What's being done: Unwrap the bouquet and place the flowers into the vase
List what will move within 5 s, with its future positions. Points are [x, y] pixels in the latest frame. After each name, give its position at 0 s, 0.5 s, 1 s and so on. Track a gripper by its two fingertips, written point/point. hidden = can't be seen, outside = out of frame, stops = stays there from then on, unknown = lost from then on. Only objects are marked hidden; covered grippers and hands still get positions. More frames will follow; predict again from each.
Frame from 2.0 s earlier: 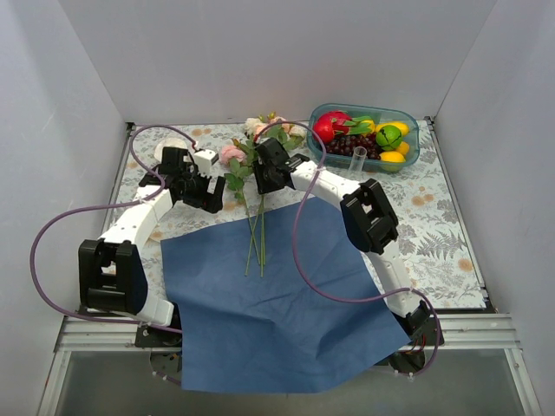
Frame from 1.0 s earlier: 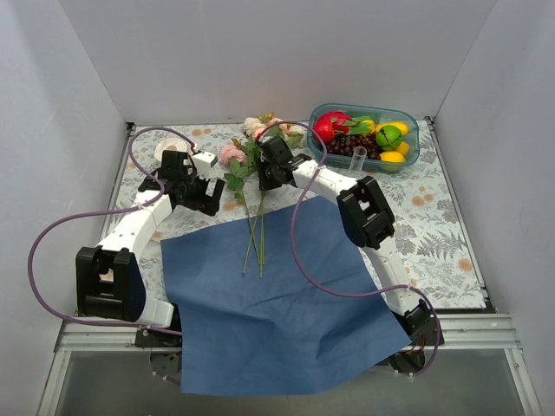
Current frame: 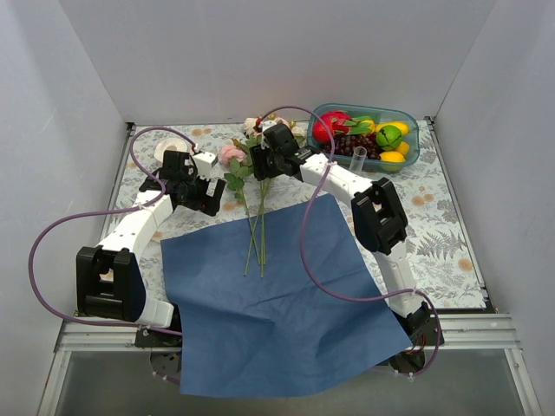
white rose stem: [259, 164] [258, 164] [257, 165] [258, 165] [258, 165] [253, 166] [246, 168] [247, 163] [252, 159] [248, 169] [247, 176]
peach rose stem: [266, 169] [262, 167] [262, 166] [267, 170] [267, 170] [263, 170] [253, 173] [256, 177] stops
pink rose stem: [239, 185] [238, 185] [238, 185] [238, 185] [238, 185] [235, 185] [228, 190] [229, 193] stops
robot's left gripper: [193, 198]/[220, 209] [192, 198]/[219, 208] [192, 199]/[219, 210] [191, 199]/[218, 210] [191, 198]/[218, 209] [191, 200]/[218, 210] [191, 200]/[218, 211] [198, 188]/[225, 197] [224, 170]/[249, 179] [231, 158]/[258, 163] [222, 184]/[248, 194]
robot's right gripper: [256, 175]/[270, 170] [260, 185]/[266, 183] [264, 181]/[264, 181] [264, 173]/[274, 169] [265, 210]/[270, 208] [267, 207]/[267, 207] [265, 192]/[265, 192] [274, 187]/[274, 187] [283, 150]/[283, 150] [262, 181]/[262, 181] [261, 207]/[265, 205]

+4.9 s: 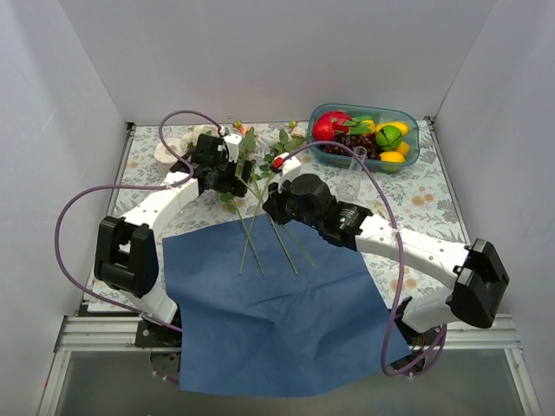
white rose stem: [245, 177] [255, 172] [264, 168] [281, 104] [322, 51] [355, 38] [368, 33] [371, 31] [373, 29] [373, 31] [368, 43]
robot's left gripper: [221, 182]/[247, 191] [225, 180]/[250, 194] [220, 175]/[248, 190] [213, 163]/[242, 181] [196, 149]/[230, 168] [207, 172]/[238, 188] [211, 172]/[242, 188] stops
robot's right gripper: [263, 205]/[266, 203] [245, 209]/[247, 208] [262, 195]/[262, 195] [289, 141]/[289, 141] [321, 83]/[321, 83] [355, 65]/[355, 65] [361, 57]/[361, 57] [359, 58]/[359, 58] [361, 49]/[361, 49] [363, 54]/[363, 54] [360, 65]/[360, 65]

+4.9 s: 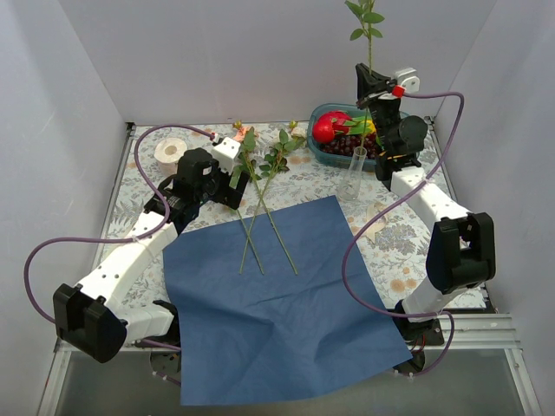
white rose stem: [369, 40] [362, 64] [353, 76] [345, 78] stops
peach rose stem: [256, 177] [256, 177] [256, 177] [256, 177] [256, 177] [256, 177] [256, 177] [256, 177] [256, 178] [250, 161] [262, 108]
robot's left gripper: [212, 175]/[242, 190] [212, 174]/[242, 189] [211, 172]/[241, 187] [211, 169]/[241, 183] [214, 177]/[243, 188] [215, 191]/[241, 198] [217, 208]/[239, 212] [197, 205]/[222, 207] [178, 193]/[205, 192] [159, 170]/[190, 170] [155, 163]/[188, 163]
robot's right gripper: [360, 63]/[360, 63] [355, 93]/[355, 93] [342, 105]/[359, 100] [346, 120]/[376, 113] [318, 166]/[349, 152] [289, 194]/[311, 179] [262, 189]/[276, 177] [248, 182]/[259, 173] [252, 193]/[260, 187] [253, 186]/[253, 186] [259, 101]/[259, 101]

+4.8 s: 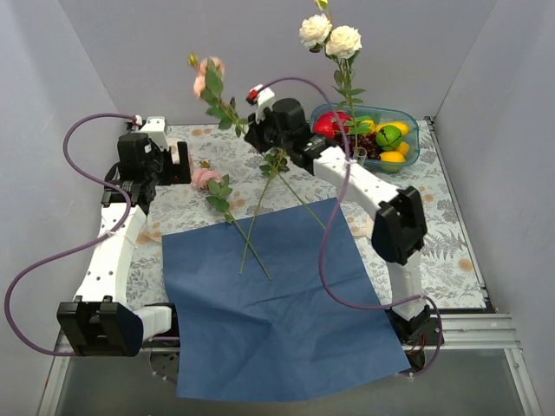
peach rose stem: [241, 124] [300, 77] [358, 48] [395, 42] [406, 39] [409, 31] [408, 36] [401, 47] [395, 60] [393, 75] [409, 89]
robot's right gripper: [246, 137]/[246, 137] [301, 70]/[301, 70] [357, 58]/[357, 58] [394, 45]/[394, 45] [403, 43]/[403, 43] [407, 31]/[407, 31] [405, 36]/[405, 36] [398, 50]/[398, 50] [383, 75]/[383, 75] [361, 103]/[380, 102] [355, 111]/[385, 110]

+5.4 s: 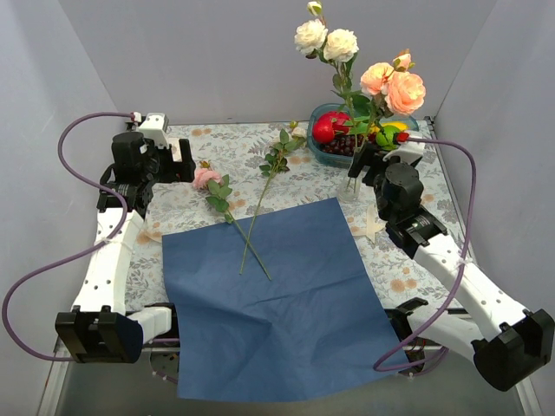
pink rose stem: [222, 204] [222, 204] [222, 204] [222, 204] [222, 203] [222, 194] [266, 138] [333, 95] [328, 97] [350, 68] [352, 56]
robot's right gripper: [357, 153]/[387, 158] [319, 192]/[348, 188] [234, 217]/[251, 201] [225, 217]/[234, 208] [228, 217]/[236, 210] [231, 217]/[232, 215] [235, 123]/[237, 121] [327, 150]/[329, 148] [349, 126]/[351, 125] [353, 109]/[355, 108] [351, 91]/[353, 90]

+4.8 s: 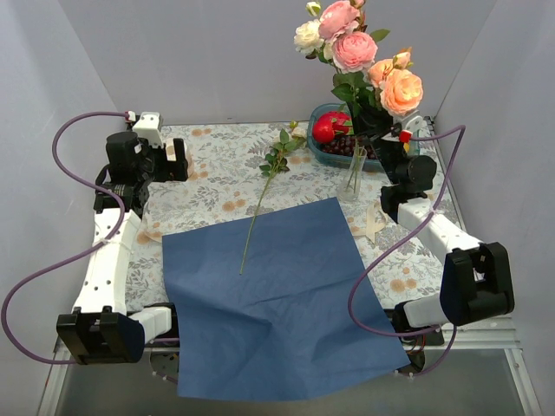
white rose stem: [339, 82] [340, 82] [341, 81] [346, 77] [354, 74] stops
peach rose stem: [385, 104] [391, 98] [398, 100] [411, 99] [421, 94] [420, 89] stops
pink rose stem: [352, 59] [353, 52] [352, 61] [345, 82] [332, 93] [336, 84] [336, 85] [336, 85] [336, 82] stops
robot's right gripper: [350, 98]/[352, 97] [351, 87]/[353, 86] [352, 95]/[354, 94] [347, 111]/[348, 110] [332, 116]/[359, 103] [330, 117]/[360, 104] [333, 146]/[337, 144] [317, 124]/[317, 124] [343, 109]/[343, 109] [333, 118]/[335, 117] [258, 173]/[281, 159]

